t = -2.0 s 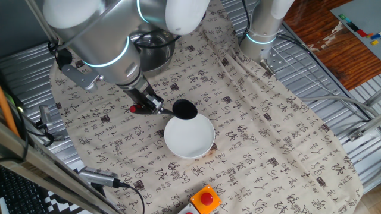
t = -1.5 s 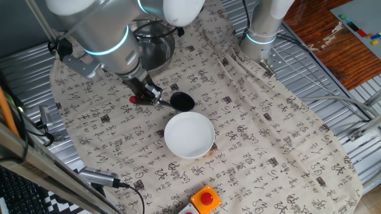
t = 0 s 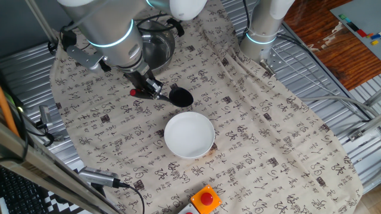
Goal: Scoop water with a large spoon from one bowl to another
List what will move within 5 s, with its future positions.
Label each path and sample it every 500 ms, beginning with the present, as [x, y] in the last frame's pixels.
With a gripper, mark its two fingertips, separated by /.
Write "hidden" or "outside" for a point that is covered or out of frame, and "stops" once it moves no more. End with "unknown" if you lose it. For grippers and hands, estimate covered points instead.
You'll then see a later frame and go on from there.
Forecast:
black ladle with red-tipped handle: [166, 97] [166, 97] [164, 94] [163, 88] [161, 82] [159, 76] [158, 73] [158, 73] [158, 73] [157, 70] [152, 59]
gripper: [155, 96]/[151, 93] [155, 96]/[151, 93] [155, 96]/[151, 93] [154, 90]/[149, 87] [151, 81]/[147, 79] [149, 73]/[144, 71] [147, 71]/[143, 69] [148, 71]/[143, 69] [147, 71]/[143, 69] [147, 71]/[143, 68] [144, 58]/[139, 56]

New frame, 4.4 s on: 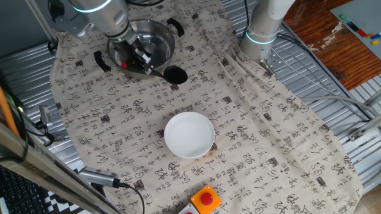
black ladle with red-tipped handle: [158, 73] [153, 61] [148, 49] [147, 49] [147, 48] [144, 44] [141, 38] [141, 38] [139, 36] stops
gripper: [147, 71]/[143, 68] [144, 58]/[139, 56] [138, 47]/[133, 45] [137, 45]/[132, 43] [137, 45]/[132, 43] [134, 41]/[130, 39] [130, 34]/[125, 33] stops

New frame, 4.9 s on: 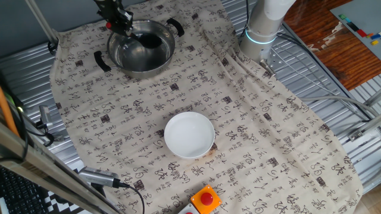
black ladle with red-tipped handle: [138, 36] [137, 38] [138, 41] [139, 43] [141, 53] stops
gripper: [128, 34]/[123, 33] [128, 36]/[124, 34] [129, 41]/[124, 40] [130, 42]/[126, 41] [130, 44]/[125, 42] [132, 44]/[123, 40] [131, 48]/[126, 46] [128, 50]/[128, 50] [128, 54]/[128, 54] [125, 65]/[125, 65] [125, 65]/[125, 65]

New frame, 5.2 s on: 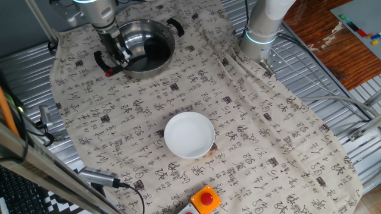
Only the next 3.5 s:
gripper: [124, 65]/[124, 65] [124, 66]/[124, 66] [116, 72]/[116, 72] [114, 73]/[114, 73] [115, 72]/[115, 72] [115, 74]/[115, 74] [110, 81]/[110, 81] [108, 82]/[108, 82]

